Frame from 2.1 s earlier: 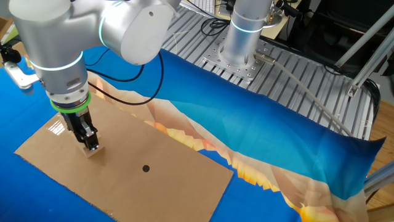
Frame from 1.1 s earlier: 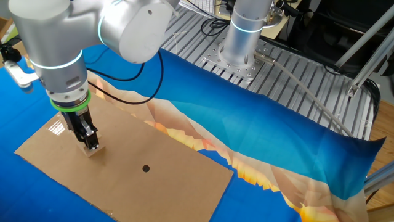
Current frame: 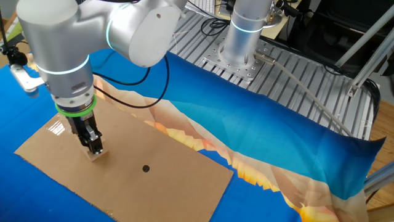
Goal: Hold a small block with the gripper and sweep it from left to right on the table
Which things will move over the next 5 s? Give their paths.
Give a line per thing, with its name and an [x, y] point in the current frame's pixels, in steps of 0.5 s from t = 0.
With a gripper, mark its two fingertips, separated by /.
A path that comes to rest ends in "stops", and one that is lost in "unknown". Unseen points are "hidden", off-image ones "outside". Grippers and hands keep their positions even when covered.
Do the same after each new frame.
small wooden block: [95, 149] [97, 149] [100, 149] [102, 150] [102, 150] stops
gripper: [90, 158]/[80, 146] [95, 159]/[85, 146] [96, 160]/[85, 147] [98, 160]/[87, 146] [98, 161]/[88, 148] [99, 160]/[89, 146] [98, 162]/[89, 148] [99, 161]/[89, 147] [98, 165]/[89, 151] stops

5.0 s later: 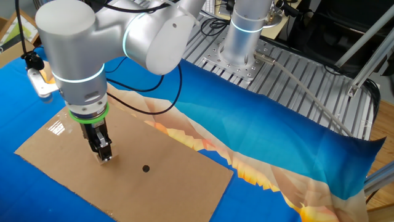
small wooden block: [105, 151] [105, 151] [105, 151] [106, 151] [106, 151] [108, 152] [110, 154] [112, 156] stops
gripper: [100, 165]/[90, 151] [101, 164]/[91, 150] [101, 163]/[91, 150] [101, 164]/[91, 151] [102, 165]/[93, 151] [106, 166]/[97, 152] [107, 169]/[98, 155] stops

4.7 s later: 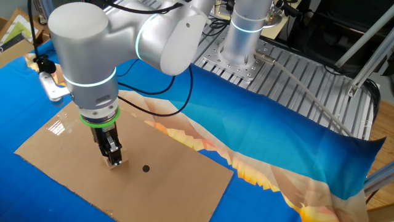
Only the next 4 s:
gripper: [109, 170]/[100, 156] [110, 169]/[101, 155] [109, 170]/[100, 156] [110, 169]/[100, 155] [109, 170]/[100, 156] [108, 171]/[99, 157] [108, 170]/[100, 155] [111, 169]/[97, 144] [111, 161]/[97, 137]

